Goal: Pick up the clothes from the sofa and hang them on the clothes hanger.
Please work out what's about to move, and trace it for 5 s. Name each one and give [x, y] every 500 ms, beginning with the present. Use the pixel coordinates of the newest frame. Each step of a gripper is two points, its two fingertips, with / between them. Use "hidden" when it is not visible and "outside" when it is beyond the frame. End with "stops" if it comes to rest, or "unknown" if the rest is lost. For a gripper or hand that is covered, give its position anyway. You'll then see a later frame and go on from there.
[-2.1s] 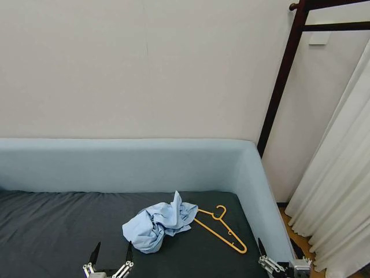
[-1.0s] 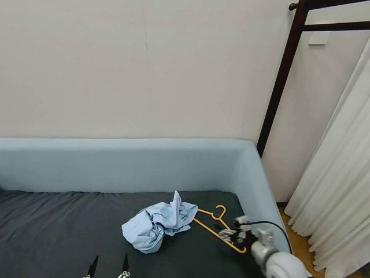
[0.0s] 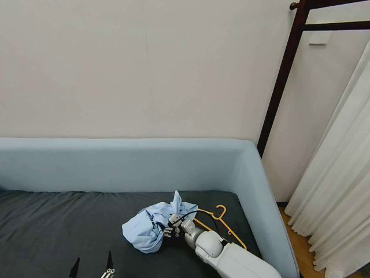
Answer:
light blue shirt: [158, 222] [158, 222] [158, 222] [173, 212] [165, 194] [156, 175] [166, 179] [171, 187] [168, 204] [158, 197] [182, 220]
robot's left gripper: [80, 261]/[109, 254] [75, 258]/[104, 251] [75, 261]/[103, 253] [81, 264]/[109, 256] [83, 264]/[110, 255] [84, 264]/[111, 256] [84, 262]/[111, 255] [89, 266]/[116, 259] [99, 271]/[124, 264] [97, 269]/[122, 263] [125, 275]/[146, 267]
robot's right gripper: [171, 216]/[162, 225] [168, 221]/[166, 223] [173, 211]/[173, 211] [178, 141]/[178, 142] [165, 87]/[165, 87] [175, 100]/[175, 100] [171, 93]/[171, 93] [207, 151]/[207, 151] [168, 137]/[168, 137] [186, 153]/[186, 153] [241, 229]/[241, 229]

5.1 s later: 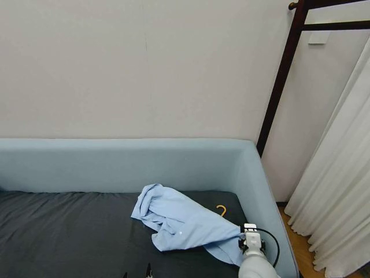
light blue shirt: [187, 224] [193, 231] [193, 230] [193, 230] [189, 230] [169, 226] [149, 213] [148, 185] [151, 221] [148, 231] [144, 240]
robot's left gripper: [128, 274]/[149, 265] [141, 252]/[157, 242] [150, 252]/[164, 244] [157, 246]/[163, 242] [161, 240]/[162, 240] [122, 197]/[122, 197] [110, 147]/[110, 147] [132, 109]/[133, 109] [134, 160]/[134, 160] [124, 198]/[124, 198] [99, 234]/[99, 234]
robot's right gripper: [251, 236]/[251, 236] [264, 245]/[264, 245] [265, 235]/[254, 235] [270, 227]/[246, 227] [265, 232]/[241, 232] [239, 232]/[216, 235] [230, 208]/[210, 209] [246, 184]/[226, 180] [250, 201]/[229, 197] [213, 211]/[193, 214] [183, 215]/[168, 229]

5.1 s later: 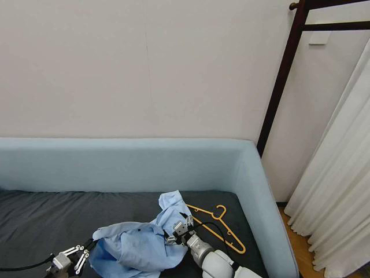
light blue shirt: [143, 242] [143, 241] [143, 241] [143, 235] [147, 203] [148, 171] [142, 143] [136, 114] [147, 157] [162, 218] [163, 231]
robot's left gripper: [99, 237]/[99, 237] [100, 234]/[100, 234] [99, 229]/[99, 230] [100, 228]/[100, 228] [110, 152]/[110, 152] [97, 111]/[97, 111] [81, 81]/[81, 81] [68, 37]/[69, 37] [80, 54]/[80, 54] [118, 137]/[118, 137] [123, 166]/[123, 166]
robot's right gripper: [179, 215]/[164, 230] [176, 226]/[165, 240] [172, 238]/[169, 242] [172, 234]/[172, 234] [201, 165]/[201, 165] [185, 105]/[185, 105] [190, 62]/[190, 62] [190, 19]/[190, 19] [194, 31]/[194, 31] [191, 153]/[191, 153] [190, 182]/[189, 182]

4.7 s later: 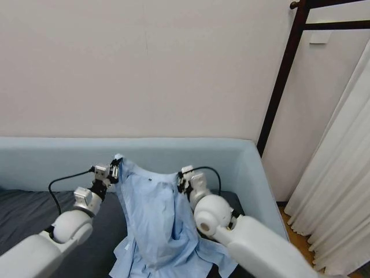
light blue shirt: [162, 228] [164, 233] [164, 235] stops
orange clothes hanger: [214, 226] [214, 226] [214, 226] [214, 226] [214, 226] [214, 226] [214, 224] [215, 199] [207, 199] [188, 210] [175, 203]
robot's left gripper: [120, 158]/[120, 158] [124, 170]/[125, 170] [129, 176]/[129, 176] [137, 179]/[137, 179] [139, 182]/[139, 182] [138, 183]/[138, 183] [138, 184]/[138, 184] [137, 181]/[137, 181] [134, 177]/[134, 177] [132, 182]/[132, 182] [136, 184]/[136, 184]
robot's right gripper: [182, 176]/[182, 176] [193, 185]/[193, 185] [192, 194]/[187, 196] [223, 210]/[210, 215] [233, 219]/[219, 225] [230, 226]/[223, 229] [226, 229]/[225, 229] [228, 202]/[227, 202] [232, 206]/[231, 206] [209, 212]/[208, 213] [194, 205]/[194, 206]

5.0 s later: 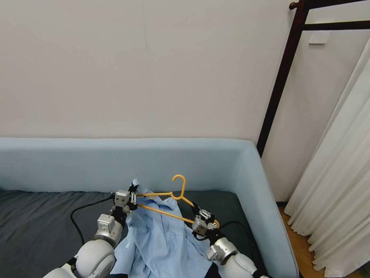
light blue shirt: [164, 237] [162, 237] [162, 236] [160, 237] [158, 236] [158, 235] [160, 234] [160, 231] [161, 228] [165, 227] [168, 224]
orange clothes hanger: [175, 203] [169, 194] [176, 195] [165, 200] [166, 196] [169, 194] [180, 191] [179, 186] [176, 183] [181, 181] [185, 176]
robot's left gripper: [136, 184]/[136, 184] [138, 184]/[138, 184] [136, 179]/[136, 179] [146, 178]/[147, 178] [135, 171]/[135, 171] [124, 167]/[124, 167] [134, 168]/[134, 168] [153, 170]/[153, 170] [164, 167]/[164, 167] [172, 178]/[172, 178] [179, 187]/[179, 187]
robot's right gripper: [194, 205]/[194, 206] [188, 196]/[188, 196] [195, 197]/[194, 198] [185, 201]/[185, 202] [185, 199]/[184, 199] [188, 197]/[187, 198] [198, 195]/[197, 196] [198, 186]/[197, 187] [188, 192]/[188, 192] [202, 185]/[202, 186] [199, 180]/[198, 181]

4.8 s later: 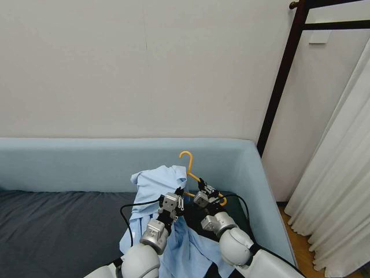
light blue shirt: [168, 226] [169, 221] [170, 218] [168, 218] [166, 219] [166, 221] [166, 224] [162, 227] [157, 231] [151, 234] [145, 235]
orange clothes hanger: [184, 180] [187, 171] [189, 164] [182, 161] [175, 162] [174, 165] [171, 168] [163, 175] [155, 182] [146, 192] [137, 196]
robot's left gripper: [182, 186]/[182, 186] [168, 189]/[175, 191] [140, 167]/[161, 177] [127, 133]/[145, 149] [138, 154]/[148, 171] [148, 159]/[154, 168] [152, 171]/[153, 173] [138, 170]/[139, 172] [136, 181]/[136, 182] [127, 194]/[128, 196] [118, 194]/[118, 196]
robot's right gripper: [202, 182]/[201, 183] [203, 172]/[202, 173] [207, 161]/[207, 161] [194, 157]/[194, 158] [193, 156]/[193, 157] [191, 158]/[191, 159] [189, 159]/[188, 160] [191, 165]/[183, 172] [219, 207]/[204, 221] [210, 212]/[196, 222] [206, 221]/[194, 235]

